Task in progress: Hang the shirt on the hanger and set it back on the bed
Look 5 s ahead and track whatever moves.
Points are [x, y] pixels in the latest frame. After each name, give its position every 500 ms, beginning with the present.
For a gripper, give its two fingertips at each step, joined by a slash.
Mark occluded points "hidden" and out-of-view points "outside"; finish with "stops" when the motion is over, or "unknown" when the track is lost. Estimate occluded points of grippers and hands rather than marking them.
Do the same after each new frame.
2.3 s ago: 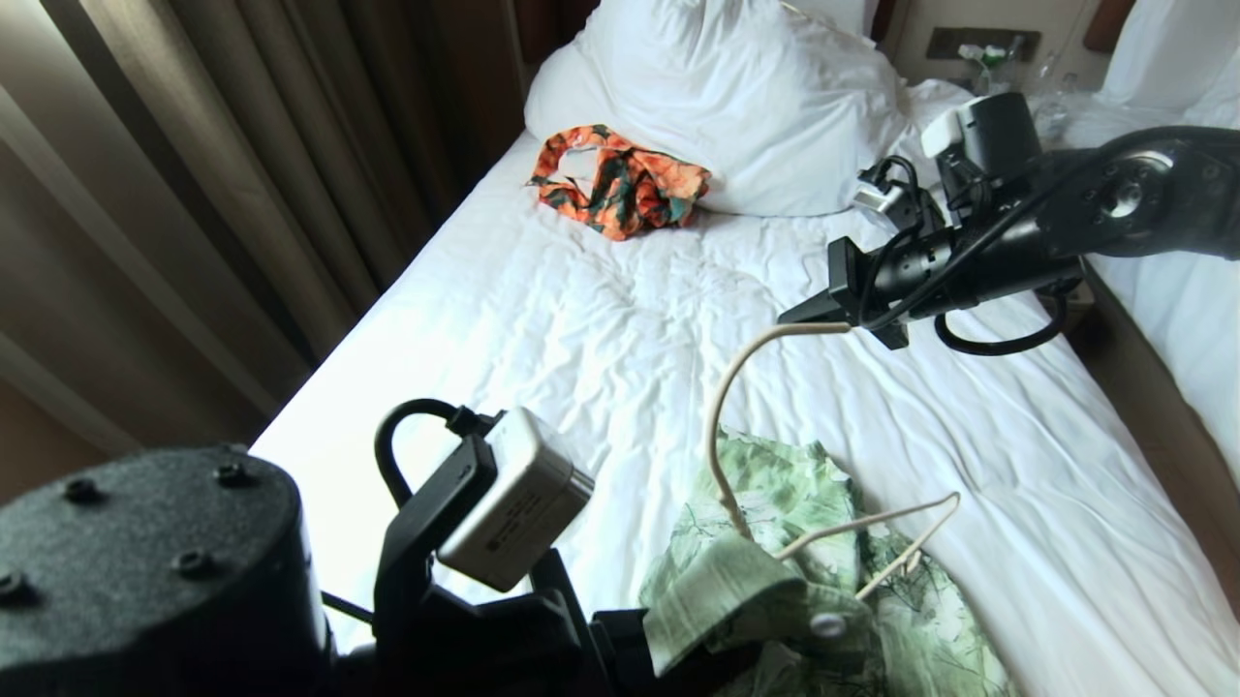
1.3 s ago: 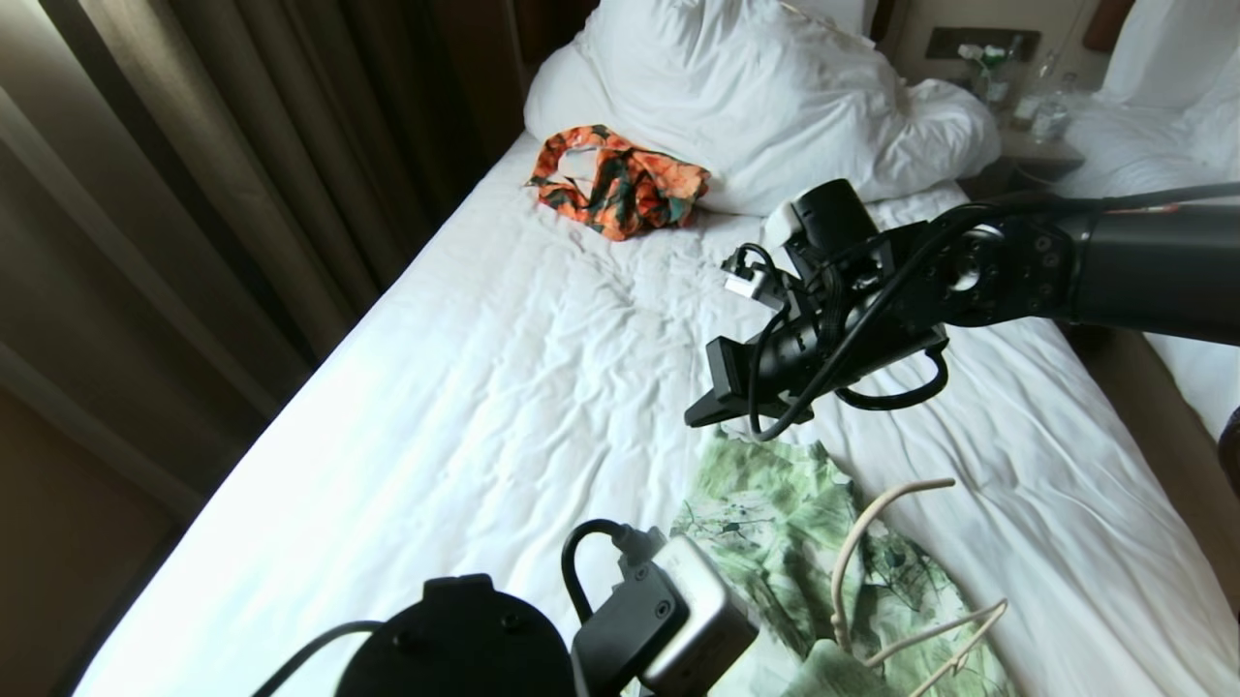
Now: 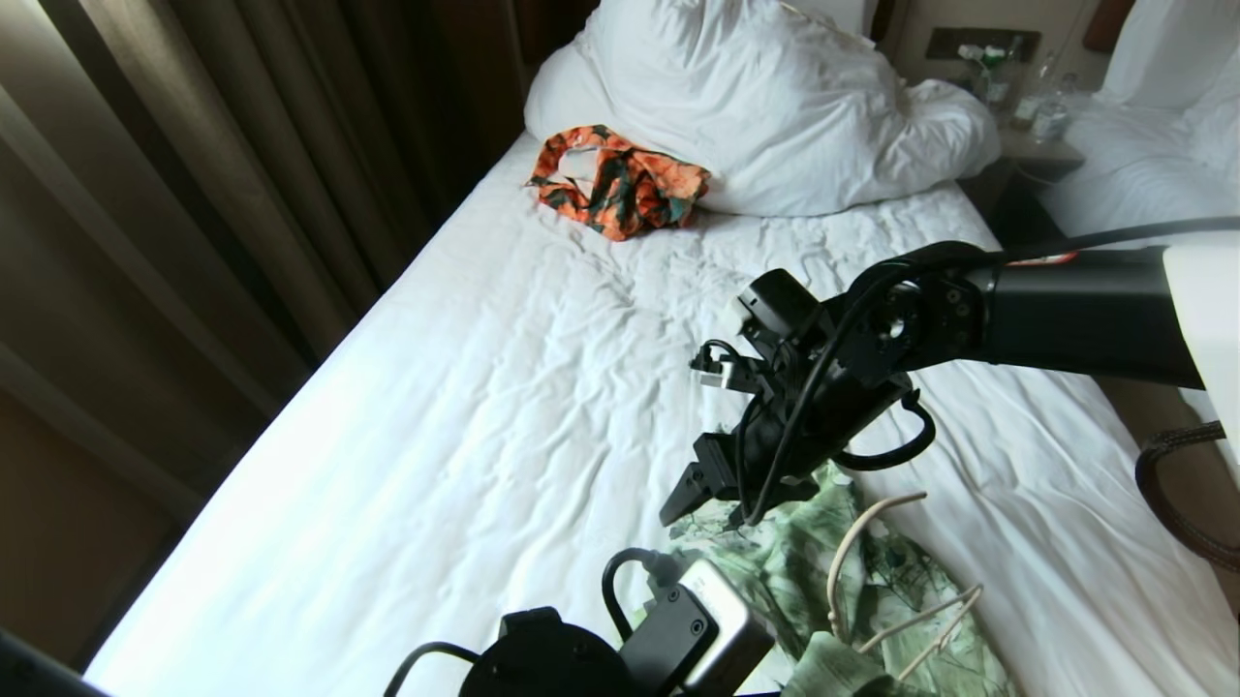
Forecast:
cream wire hanger: [872, 639] [857, 626] [851, 620] [844, 618] [840, 608] [836, 596] [831, 584] [830, 571] [834, 581] [829, 590] [827, 589]
robot's left gripper: outside [817, 684]/[824, 691] [812, 679]/[819, 686] [808, 676]/[814, 683] [807, 665]/[814, 672] [803, 647]/[810, 654] [802, 646]/[809, 653] [804, 628]/[811, 634] [802, 642]/[809, 649] stops
robot's right gripper: [647, 525]/[718, 521] [642, 562]/[717, 539] [624, 587]/[702, 554] [609, 595]/[684, 560] [613, 604]/[685, 566] [643, 594]/[663, 583] [662, 574]/[663, 573] [684, 536]/[686, 535] [641, 571]/[674, 557] [603, 607]/[664, 575] [642, 618]/[654, 610]

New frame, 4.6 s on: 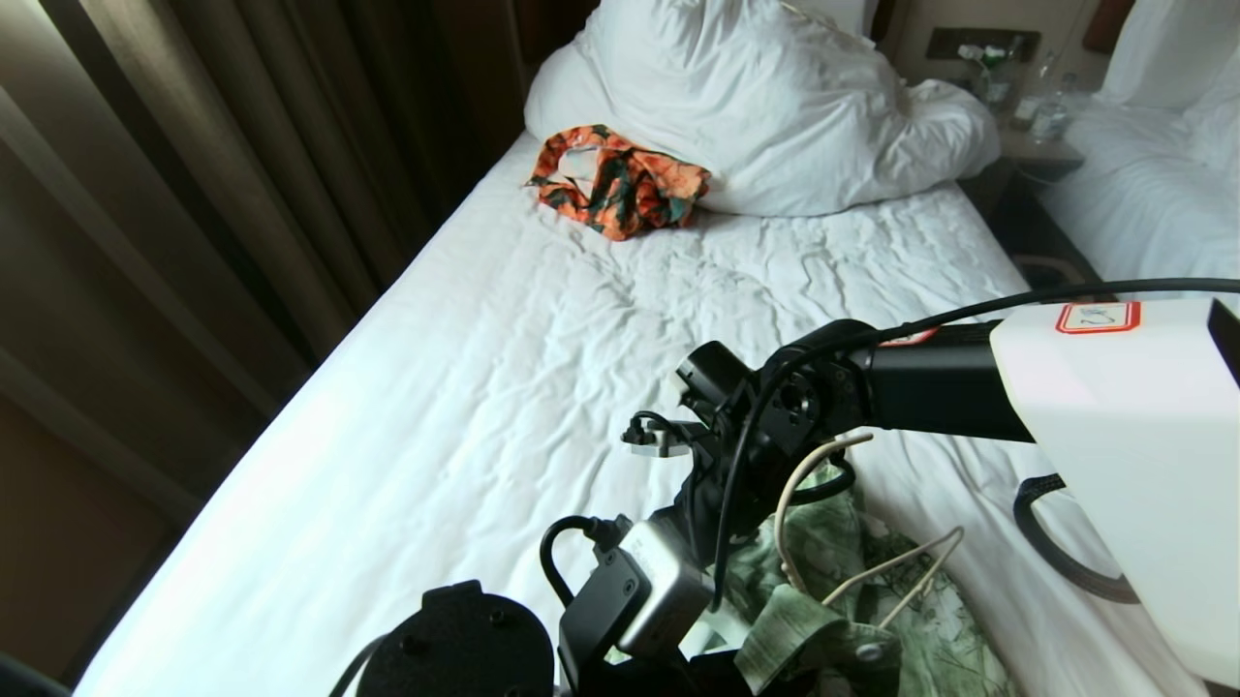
green patterned shirt: [821, 604] [821, 604] [821, 604] [818, 602] [814, 600] [809, 598] [795, 598] [777, 597] [752, 595] [722, 594] [691, 594]
cream wire hanger: [827, 590] [827, 587] [818, 565] [810, 559] [791, 544] [758, 530] [717, 515] [673, 506] [630, 496] [583, 482] [534, 466]
robot's left gripper: [800, 653]/[807, 660] [799, 651]/[806, 657] [792, 628]/[799, 634] [787, 623]/[793, 629] [774, 613]/[781, 620] [740, 603]/[747, 610] [706, 583]/[713, 590] [667, 591]/[673, 598] [634, 577]/[640, 585] [597, 566]/[602, 573] [558, 558]/[563, 564]
robot's right gripper: [604, 610]/[663, 579] [650, 617]/[651, 616] [666, 586]/[667, 585] [677, 527]/[679, 527] [691, 506]/[693, 506] [703, 491]/[704, 491] [711, 480]/[712, 481] [715, 474]/[716, 475] stops

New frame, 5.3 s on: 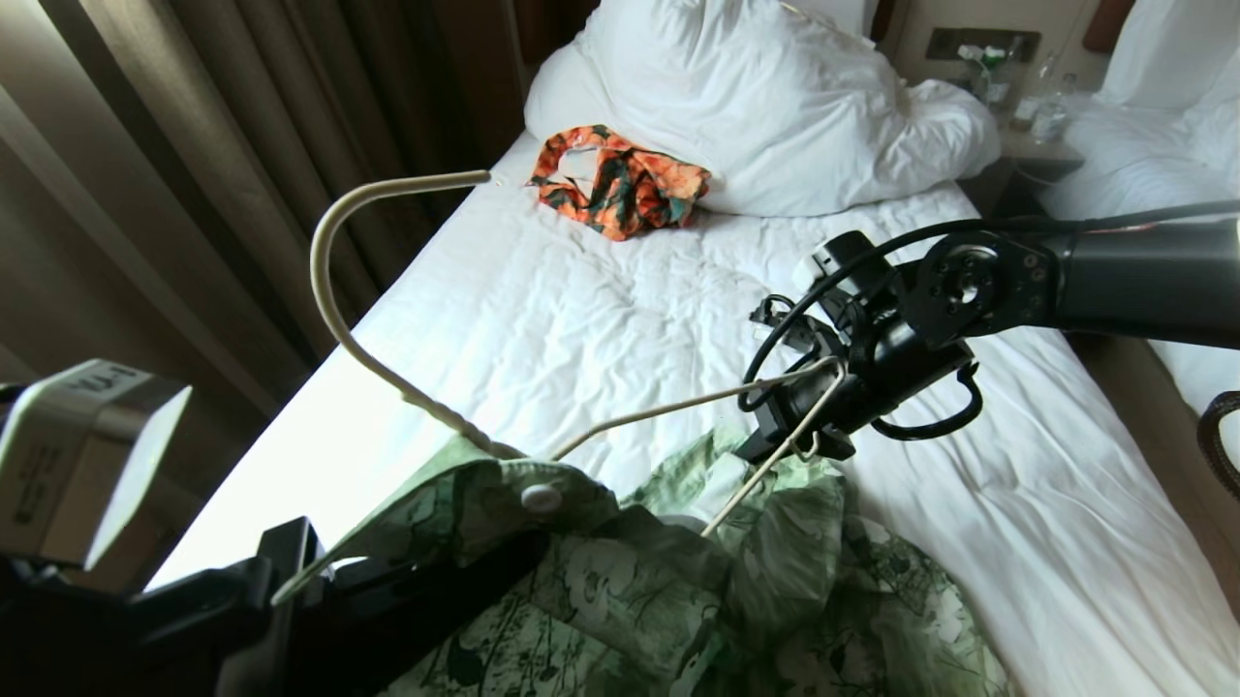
green patterned shirt: [674, 594] [599, 568] [525, 541] [467, 521] [444, 518] [421, 514] [413, 525] [419, 548] [460, 580] [423, 564] [402, 561]
cream wire hanger: [508, 457] [466, 400] [425, 344] [391, 305] [372, 303] [353, 301] [332, 321] [334, 361] [395, 429] [364, 401] [344, 400]
robot's left gripper: [532, 529]/[537, 535] [485, 481]/[489, 486] [430, 430]/[433, 434] [391, 358]/[394, 361] [353, 328]/[355, 330] [352, 390]/[353, 394] [295, 392]/[292, 397] [307, 460]/[303, 470] [400, 524]/[398, 536] [381, 516]/[379, 529] [302, 539]/[292, 557]
robot's right gripper: [720, 466]/[721, 466] [725, 463]/[726, 463] [723, 464]/[725, 464] [704, 471]/[706, 471] [693, 478]/[694, 478] [687, 450]/[689, 450] [670, 438]/[671, 439] [661, 435]/[662, 435] stops

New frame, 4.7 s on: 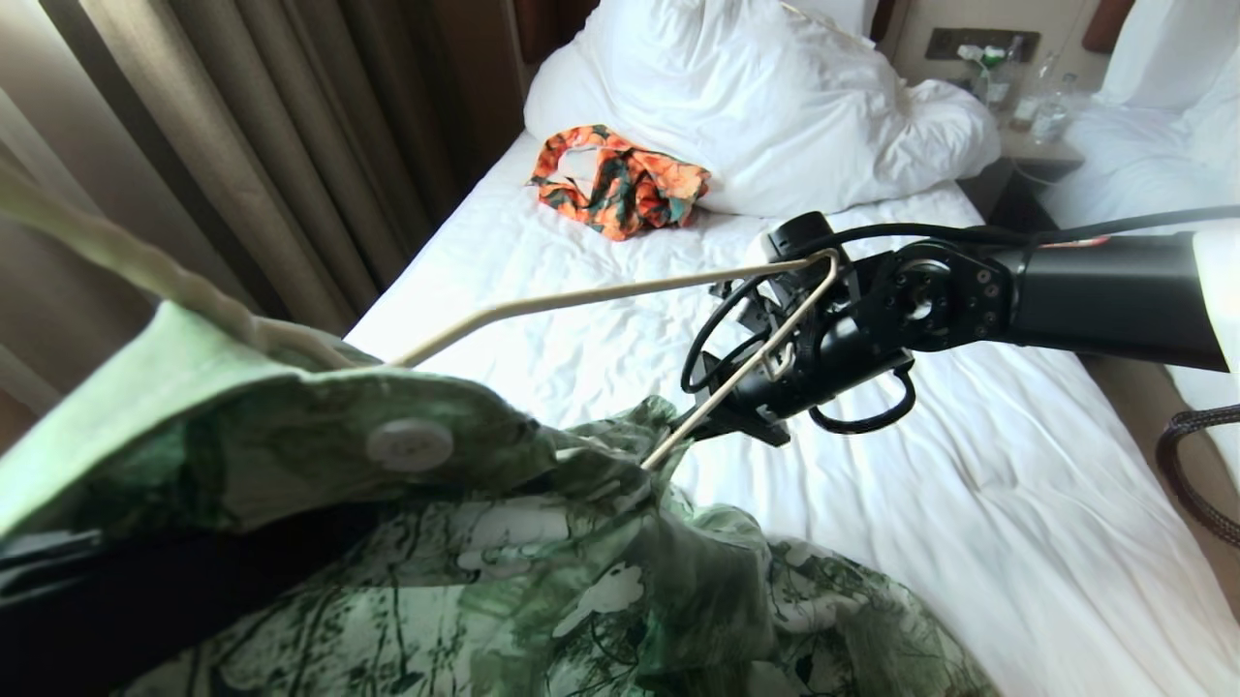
green patterned shirt: [407, 556] [400, 564] [383, 558] [368, 552] [382, 568] [446, 590] [490, 598] [518, 595] [579, 596] [618, 584] [592, 580]
cream wire hanger: [349, 387] [342, 407] [329, 402] [320, 397] [333, 428] [360, 487] [365, 513] [361, 506] [405, 507] [468, 479] [448, 459]
robot's left gripper: [348, 498]/[343, 511] [286, 566]/[274, 587] [247, 564]/[231, 587] [188, 535]/[167, 558] [206, 545]/[187, 568] [264, 635]/[254, 657] [274, 619]/[268, 636] [316, 603]/[314, 615] [409, 616]/[411, 626] [454, 570]/[457, 578] [438, 536]/[441, 542]
robot's right gripper: [658, 435]/[659, 436] [657, 434]/[658, 435] [659, 441]/[660, 441] [661, 446]/[662, 446] [673, 433]/[674, 434] [692, 398]/[693, 398] [706, 376]/[707, 377] [735, 356]/[737, 356] [764, 350]/[766, 351] [788, 318]/[790, 319] [814, 307]/[815, 307]

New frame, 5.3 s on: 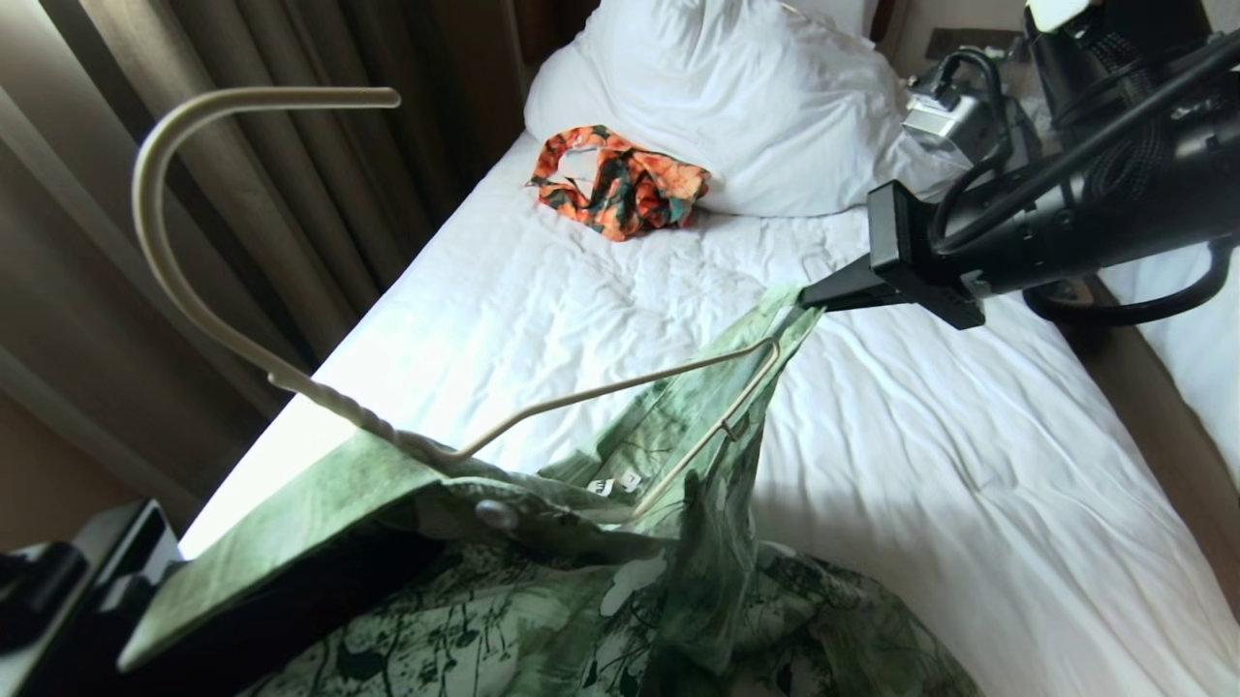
green patterned shirt: [577, 577] [535, 577] [572, 577] [616, 570] [668, 558] [700, 542] [721, 523] [757, 511] [787, 499] [803, 484] [814, 474]
cream wire hanger: [438, 449] [401, 435] [434, 449] [496, 442] [575, 434] [613, 436] [630, 426] [693, 413] [741, 401] [752, 382] [748, 360]
robot's left gripper: [424, 530]/[427, 537] [392, 518]/[395, 524] [416, 530]/[419, 536] [458, 507]/[461, 512] [555, 500]/[560, 505] [571, 475]/[576, 478] [604, 484]/[609, 487] [683, 474]/[689, 477] [744, 444]/[750, 446] [769, 446]/[775, 448] [755, 406]/[761, 407]
robot's right gripper: [797, 292]/[799, 293] [783, 319]/[784, 320] [796, 313]/[797, 313] [826, 300]/[828, 301] [824, 265]/[825, 266] [832, 240]/[833, 240] [854, 208]/[855, 208] [861, 201]/[862, 201] [877, 187]/[877, 187] [922, 167]/[921, 167] [1004, 212]/[1002, 212]

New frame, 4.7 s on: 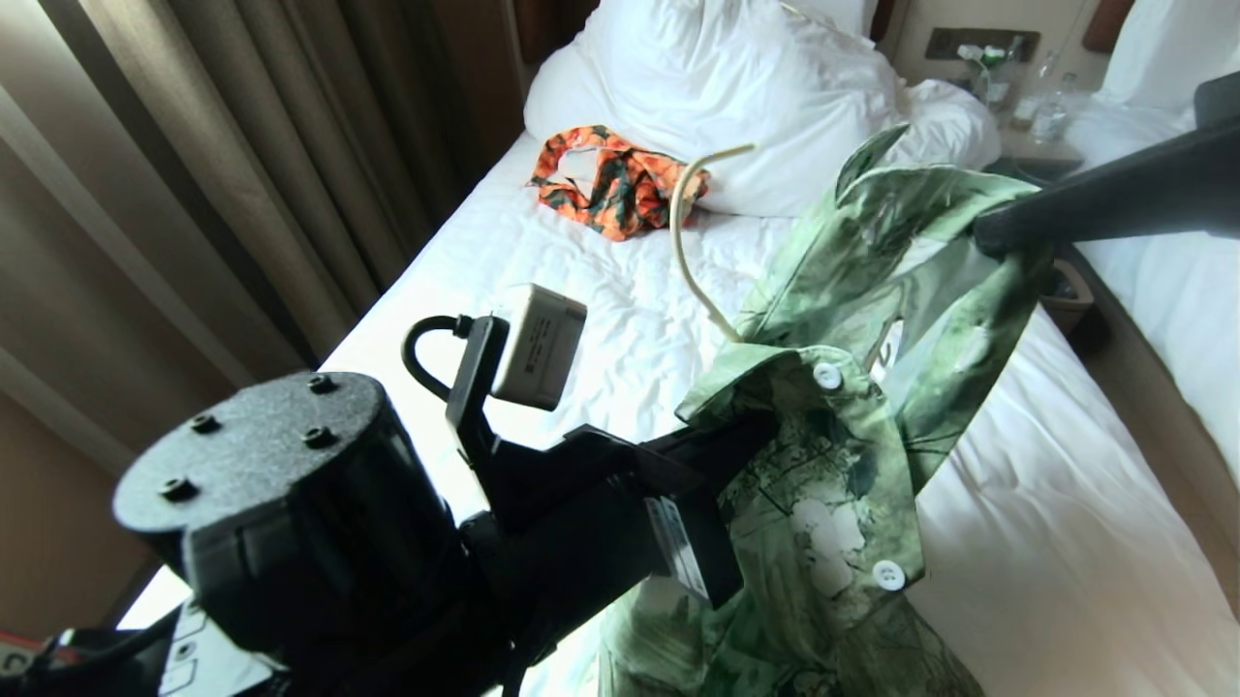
green patterned shirt: [810, 476] [818, 472] [821, 459] [835, 449] [849, 438] [838, 442] [810, 465] [813, 465] [821, 455] [854, 401] [806, 438]
cream wire hanger: [752, 370] [745, 350] [735, 321] [726, 304] [721, 294] [724, 295] [728, 294] [732, 292] [728, 290] [721, 274] [715, 273]
robot's left gripper: [758, 414]/[764, 416] [754, 398]/[760, 399] [746, 363]/[753, 363] [736, 343]/[742, 343] [731, 339]/[738, 339] [731, 339]/[738, 339] [734, 341]/[741, 341] [738, 340]/[745, 341] [737, 339]/[744, 339] [734, 318]/[740, 318] [726, 326]/[733, 326]
robot's right gripper: [978, 200]/[977, 200] [988, 260]/[986, 259] [982, 293]/[981, 292] [1028, 299]/[968, 269] [1184, 242]/[1037, 222] [1062, 237]/[1029, 217] [1015, 301]/[1033, 246] [1015, 325]/[1018, 275] [1039, 303]/[972, 291] [1145, 84]/[977, 189] [1046, 179]/[970, 231]

